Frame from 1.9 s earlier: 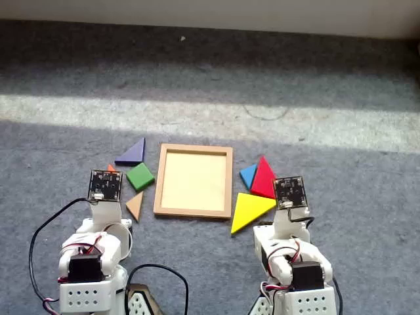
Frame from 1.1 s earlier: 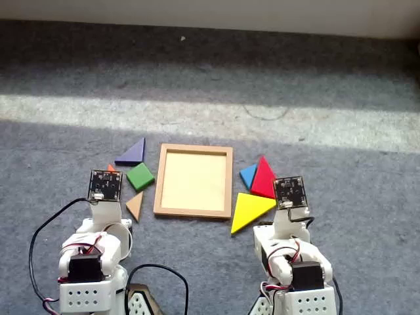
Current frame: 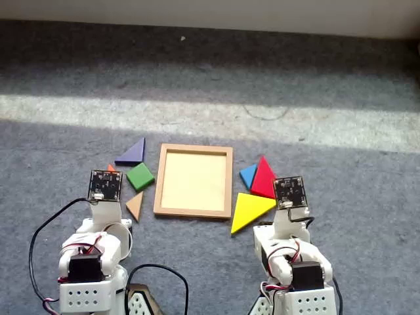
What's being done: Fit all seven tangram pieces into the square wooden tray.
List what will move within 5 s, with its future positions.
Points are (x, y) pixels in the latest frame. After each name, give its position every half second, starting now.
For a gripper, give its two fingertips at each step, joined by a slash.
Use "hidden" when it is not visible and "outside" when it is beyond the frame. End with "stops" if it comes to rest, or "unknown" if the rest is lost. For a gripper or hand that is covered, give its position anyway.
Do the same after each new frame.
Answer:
red large triangle: (266, 182) (266, 182) (266, 182) (266, 182) hidden hidden (267, 185) (269, 192) (272, 202) stops
yellow large triangle: (249, 209) (249, 209) (249, 209) (249, 209) (249, 209) (249, 210) (249, 210) (245, 240) (239, 285) stops
blue small triangle: (249, 175) (249, 175) (249, 175) (249, 175) (249, 175) (249, 175) hidden hidden (241, 139) stops
left gripper: (107, 211)/(112, 211) (105, 199)/(110, 199) (105, 199)/(110, 199) (105, 198)/(110, 199) (101, 199)/(106, 199) stops
right gripper: (276, 214)/(282, 213) (276, 214)/(282, 213) (283, 204)/(288, 203) (289, 195)/(295, 194) (270, 188)/(281, 184) (254, 187)/(271, 177) (253, 191)/(274, 174) (256, 187)/(275, 172) (257, 181)/(277, 169) (255, 189)/(280, 174) (257, 203)/(280, 186)

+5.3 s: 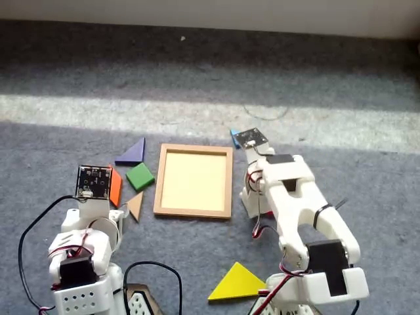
red large triangle: (272, 202) (272, 200) (272, 197) hidden (221, 177) (220, 178) (218, 179) (216, 180) (215, 181) stops
right gripper: (258, 211)/(281, 194) (259, 208)/(278, 194) (259, 205)/(278, 192) (247, 195)/(265, 183) (210, 181)/(232, 174) (201, 179)/(224, 174) (198, 180)/(224, 177) (196, 182)/(223, 179) (193, 185)/(222, 182) (188, 188)/(219, 183) (191, 183)/(220, 177)

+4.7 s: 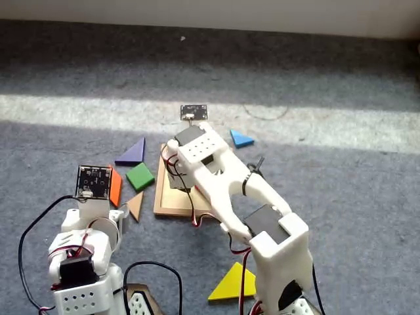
left gripper: (98, 199)/(103, 199) (98, 199)/(103, 199) (98, 199)/(103, 199) (98, 199)/(103, 199) (98, 199)/(103, 199) (98, 199)/(103, 199) (98, 199)/(103, 199) (98, 199)/(103, 199) (98, 196)/(104, 197) (165, 213)/(169, 217) (209, 251)/(211, 257)
right gripper: (186, 189)/(217, 184) (193, 180)/(222, 173) (195, 178)/(221, 169) (195, 178)/(220, 167) (196, 179)/(219, 166) (209, 181)/(224, 170) (222, 192)/(234, 185) (236, 212)/(248, 207) (287, 198)/(300, 200) (318, 194)/(326, 201) (329, 196)/(337, 203)

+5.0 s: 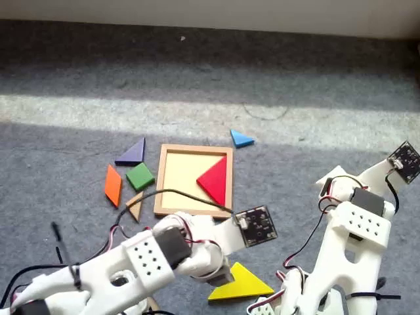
yellow large triangle: (239, 285) (239, 287) (238, 288) (238, 289) (238, 289) (236, 286) (231, 280) (228, 276) (226, 275) (225, 273) (224, 271)
left gripper: (209, 251)/(211, 257) (213, 248)/(220, 265) (217, 245)/(228, 273) (221, 246)/(237, 281) (227, 254)/(245, 288) (228, 259)/(246, 291) (224, 260)/(241, 287) (221, 259)/(238, 283) (220, 258)/(236, 283) (219, 256)/(234, 279) (219, 256)/(233, 276)

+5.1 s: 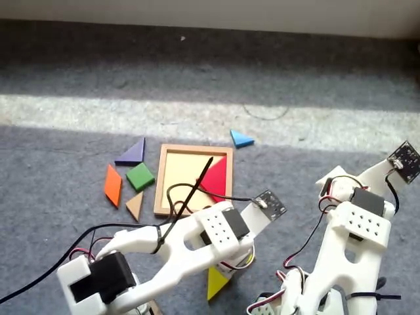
yellow large triangle: (224, 271) (232, 262) (232, 262) (232, 262) (232, 262) (232, 262) (232, 262) (233, 263) (235, 262) (236, 260) (237, 258)
left gripper: (219, 256)/(234, 276) (222, 245)/(233, 262) (216, 240)/(239, 277) (219, 243)/(242, 278) (223, 246)/(245, 279) (224, 247)/(246, 277) (225, 247)/(244, 276) (229, 248)/(245, 274) (229, 245)/(246, 273) (228, 241)/(247, 271) (227, 237)/(247, 270)

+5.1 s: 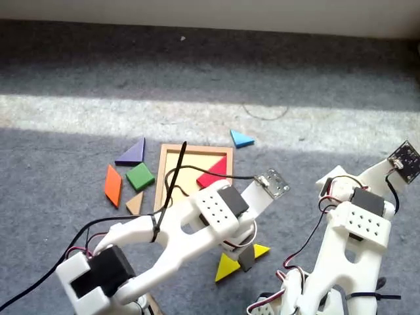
yellow large triangle: (237, 257) (237, 257) (237, 257) (237, 258) (240, 260) (241, 259) (241, 256) (241, 249) (241, 245) (243, 246) (244, 247)
left gripper: (226, 236)/(247, 270) (229, 239)/(249, 270) (233, 241)/(250, 270) (235, 244)/(251, 270) (237, 247)/(251, 270) (238, 246)/(252, 267) (236, 240)/(250, 261) (224, 218)/(237, 239) (221, 216)/(237, 243) (232, 234)/(250, 268) (239, 236)/(253, 268)

